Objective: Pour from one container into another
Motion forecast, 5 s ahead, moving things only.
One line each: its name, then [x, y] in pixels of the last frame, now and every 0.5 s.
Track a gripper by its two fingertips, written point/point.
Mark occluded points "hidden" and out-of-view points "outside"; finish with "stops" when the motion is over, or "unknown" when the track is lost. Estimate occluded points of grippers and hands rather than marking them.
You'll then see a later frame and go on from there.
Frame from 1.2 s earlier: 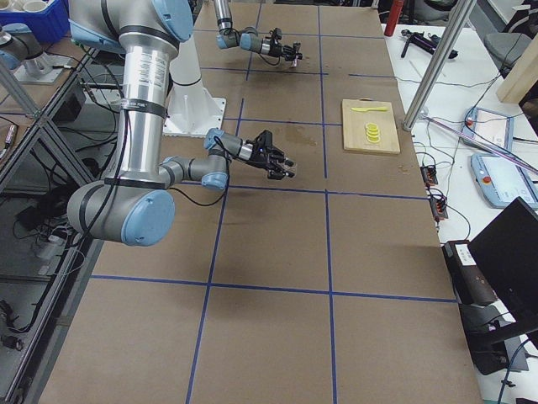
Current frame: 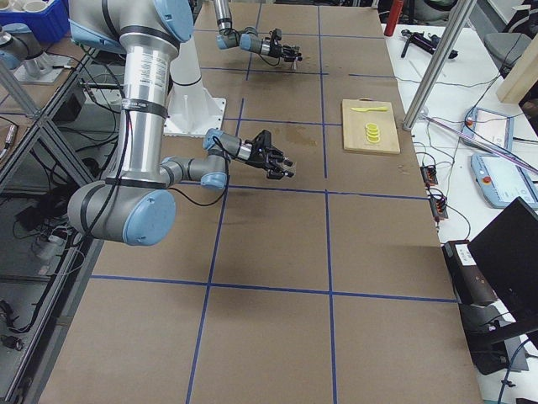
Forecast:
clear glass cup: [288, 168] [287, 170] [286, 171] [284, 172] [281, 179] [279, 184] [277, 185] [275, 186] stops
robot's left gripper: [299, 58]/[299, 63] [296, 58]/[297, 66] [294, 60]/[295, 69] [291, 56]/[291, 65] [288, 55]/[288, 64] [285, 53]/[283, 61] [282, 51]/[280, 60] [278, 49]/[276, 57] [277, 47]/[274, 55] stops
robot's right gripper: [293, 166]/[293, 176] [292, 166]/[293, 176] [291, 167]/[292, 176] [288, 170]/[289, 179] [285, 177]/[285, 186] [283, 181]/[284, 190] [281, 181]/[281, 190] [279, 182]/[280, 191] [276, 178]/[278, 194] stops

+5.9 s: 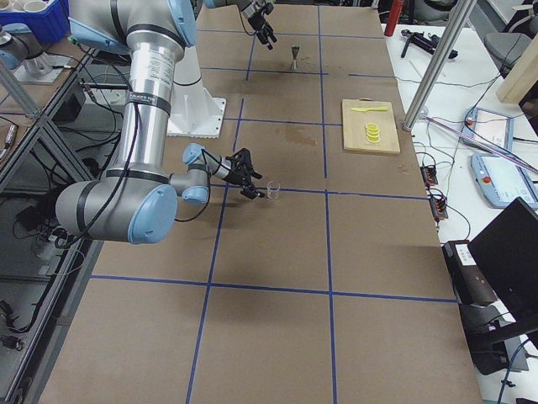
robot's left gripper: [273, 45]/[269, 52] [272, 40]/[267, 46] [280, 29]/[274, 36] [292, 13]/[284, 21] [308, 1]/[300, 11] outside/[312, 3] outside outside outside stops
robot's right gripper: [257, 181]/[260, 198] [239, 174]/[242, 192] [234, 167]/[236, 185] [252, 164]/[254, 184] [269, 168]/[274, 187] [290, 177]/[298, 197] [296, 195]/[304, 218] [299, 207]/[303, 231] [297, 208]/[299, 234] [295, 237]/[292, 265] [299, 256]/[297, 286]

